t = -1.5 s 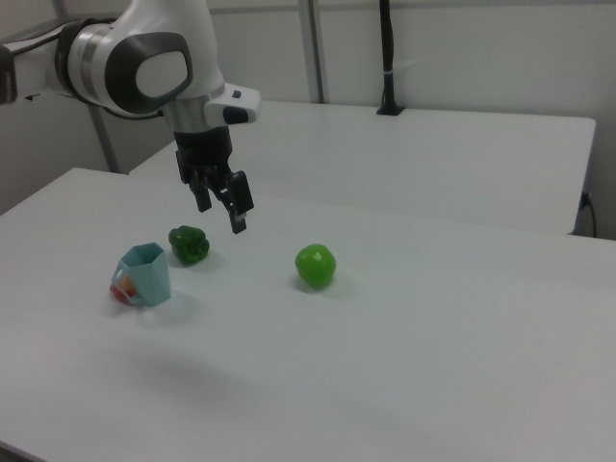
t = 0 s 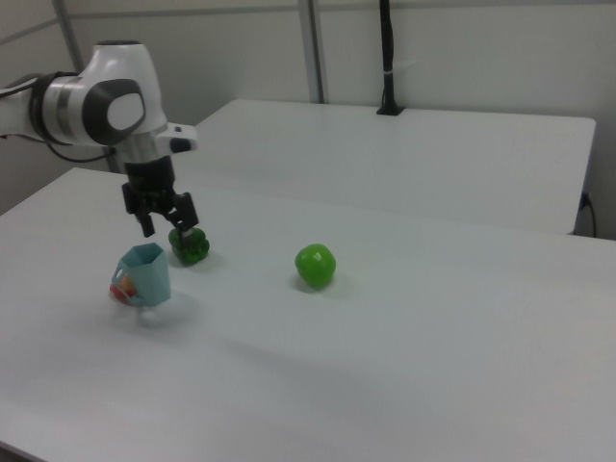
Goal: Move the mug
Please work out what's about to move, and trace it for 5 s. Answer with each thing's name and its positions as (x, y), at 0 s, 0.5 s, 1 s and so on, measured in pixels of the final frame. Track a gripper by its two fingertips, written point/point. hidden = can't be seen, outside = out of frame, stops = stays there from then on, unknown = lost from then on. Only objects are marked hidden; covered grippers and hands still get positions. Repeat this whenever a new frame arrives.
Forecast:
light blue hexagonal mug: (143, 274) (143, 274) (143, 274) (143, 274) (143, 274) (146, 270) (149, 267) (159, 265) (199, 271) (240, 277) (271, 285)
gripper: (187, 247)/(154, 237) (145, 258)/(116, 247) (133, 270)/(109, 258) (133, 285)/(112, 274) (132, 291)/(118, 284) (129, 293)/(122, 289) (129, 293)/(123, 289) (134, 278)/(127, 274) (182, 265)/(175, 260) (246, 287)/(238, 281) (251, 310)/(243, 305)

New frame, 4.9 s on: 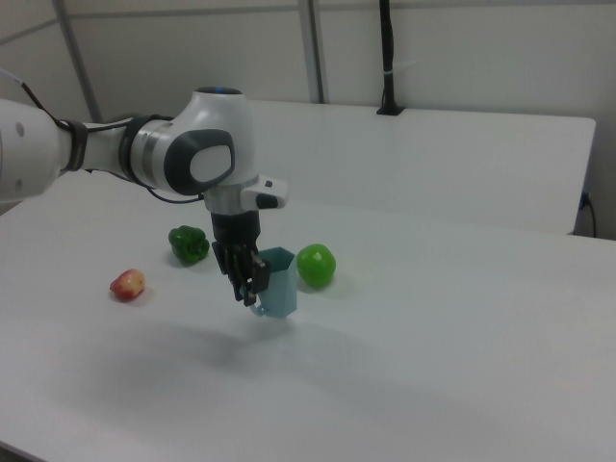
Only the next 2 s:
light blue hexagonal mug: (271, 282) (269, 294) (266, 306) stops
gripper: (251, 305)/(243, 300) (249, 326)/(240, 321) (256, 328)/(231, 312) (263, 285)/(231, 268) (269, 251)/(234, 233)

